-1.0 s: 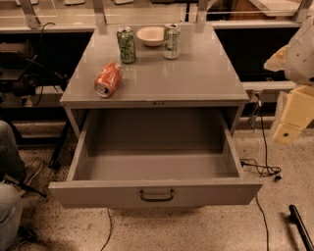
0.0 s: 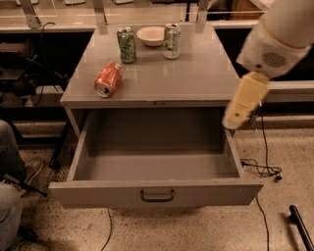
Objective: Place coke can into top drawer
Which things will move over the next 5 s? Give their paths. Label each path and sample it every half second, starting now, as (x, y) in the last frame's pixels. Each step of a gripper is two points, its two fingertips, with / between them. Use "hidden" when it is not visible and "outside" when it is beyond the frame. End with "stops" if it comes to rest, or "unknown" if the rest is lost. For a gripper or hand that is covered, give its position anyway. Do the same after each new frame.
robot gripper with yellow fingers: (227, 126)/(237, 62) (178, 103)/(204, 53) (164, 95)/(195, 50) (155, 91)/(190, 52) (141, 86)/(183, 57) (126, 82)/(176, 62) (114, 77)/(168, 65) (103, 71)/(160, 66) (92, 65)/(153, 67) (87, 71)/(146, 73) (90, 76)/(137, 77)

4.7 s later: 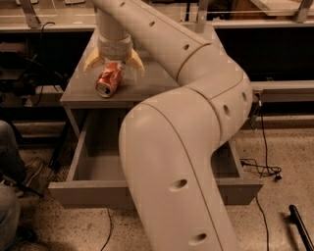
red coke can: (109, 79) (110, 78) (111, 77) (121, 78) (131, 78) (133, 93) (135, 109) (136, 116) (137, 130) (138, 139) (139, 146)
robot gripper with yellow fingers: (85, 74)/(143, 75) (93, 77)/(134, 78) (100, 81)/(125, 80) (109, 83)/(135, 81) (118, 84)/(145, 81) (121, 100)/(148, 93) (125, 117)/(150, 104) (125, 124)/(149, 111) (127, 138)/(149, 126) (129, 146)/(149, 136) (127, 151)/(151, 142)

